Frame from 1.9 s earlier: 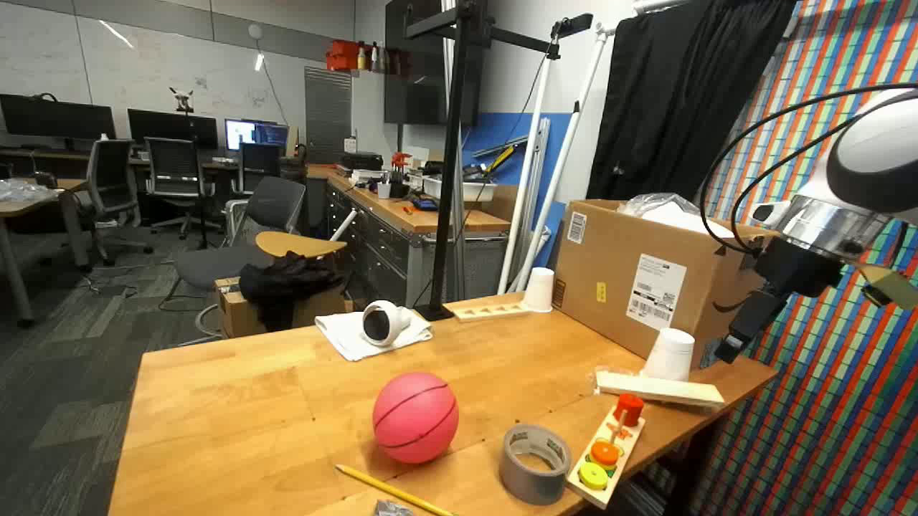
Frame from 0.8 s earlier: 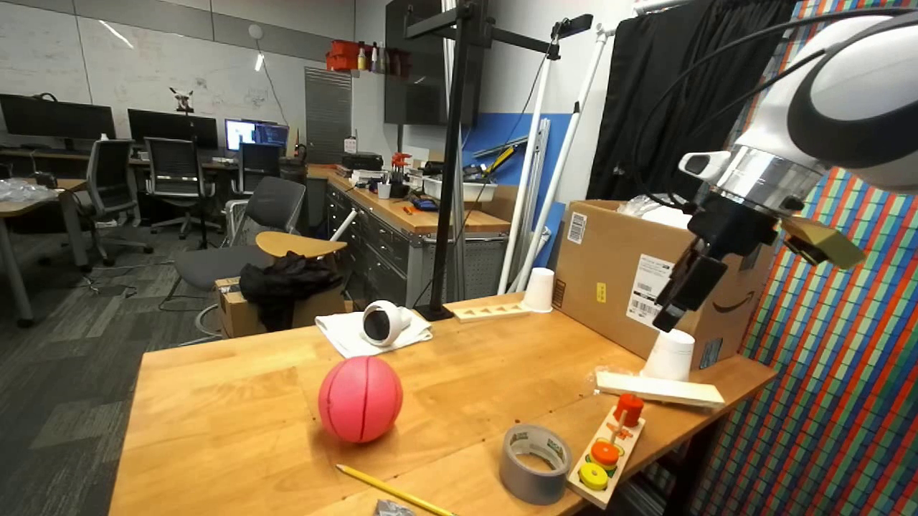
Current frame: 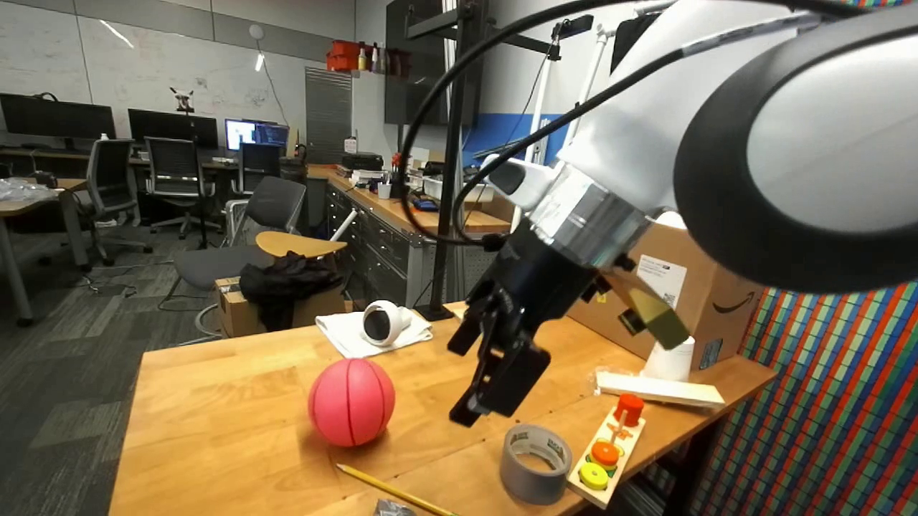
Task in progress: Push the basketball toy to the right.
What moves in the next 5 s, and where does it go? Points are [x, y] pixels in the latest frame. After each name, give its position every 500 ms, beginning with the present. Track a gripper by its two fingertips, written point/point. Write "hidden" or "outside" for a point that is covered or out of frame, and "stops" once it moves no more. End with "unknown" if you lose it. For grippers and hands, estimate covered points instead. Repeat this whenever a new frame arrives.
pink toy basketball: [351, 403] [373, 400] [362, 400] [356, 401] [362, 401] [375, 394] [412, 374] [451, 357] [507, 379] [558, 396] [545, 378]
gripper: [456, 352]/[462, 416] [357, 423]/outside [308, 402]/[319, 488] [255, 375]/[263, 449] [217, 382]/[223, 448] [238, 402]/[246, 457] [374, 347]/[395, 384] [468, 263]/[496, 297] [504, 288]/[534, 331] [451, 342]/[489, 393] [477, 317]/[514, 360]

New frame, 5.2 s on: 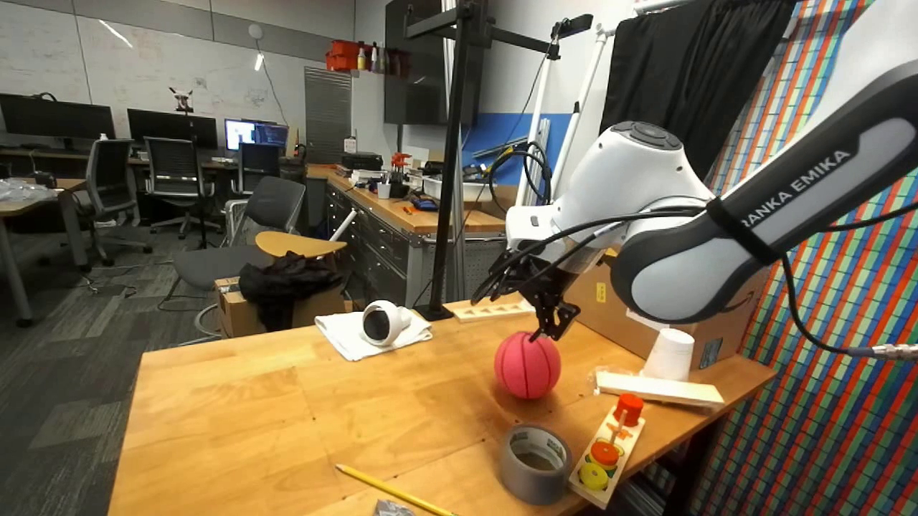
pink toy basketball: [528, 365] [497, 357] [493, 360] [528, 375] [545, 351] [531, 323] [533, 321] [540, 326] [547, 330] [553, 325] [555, 315]
gripper: [495, 301]/[531, 338] [496, 343]/[540, 374] [481, 377]/[534, 402] [492, 365]/[542, 385] [529, 317]/[571, 332] [549, 266]/[582, 288] [533, 262]/[563, 289] [494, 341]/[532, 372] [509, 340]/[544, 368] [545, 310]/[573, 335] [587, 276]/[610, 302]

